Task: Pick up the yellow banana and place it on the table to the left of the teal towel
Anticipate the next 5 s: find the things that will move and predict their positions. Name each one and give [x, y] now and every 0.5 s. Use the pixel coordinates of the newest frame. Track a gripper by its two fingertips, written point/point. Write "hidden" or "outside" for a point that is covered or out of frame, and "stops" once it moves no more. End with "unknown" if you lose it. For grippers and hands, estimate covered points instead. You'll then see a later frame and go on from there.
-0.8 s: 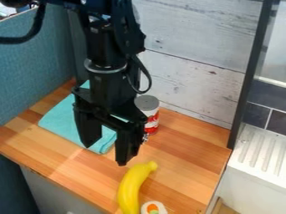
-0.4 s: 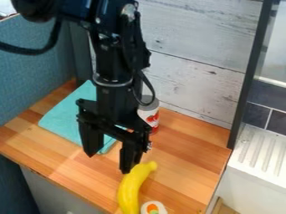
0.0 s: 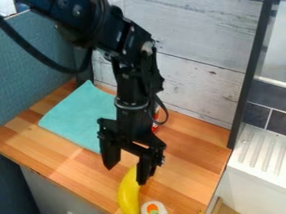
yellow banana: [132, 188] [124, 178] [117, 168] [109, 158] [74, 147] [33, 135] [12, 130] [21, 137] [30, 144] [34, 147] [35, 147]
black robot gripper: [109, 169]/[141, 185] [103, 167]/[134, 179] [98, 164]/[126, 174] [93, 161]/[119, 168] [61, 155]/[85, 153] [23, 147]/[43, 135] [3, 145]/[22, 127] [12, 152]/[31, 134] [20, 159]/[40, 141] [26, 156]/[50, 141] [29, 147]/[61, 138]

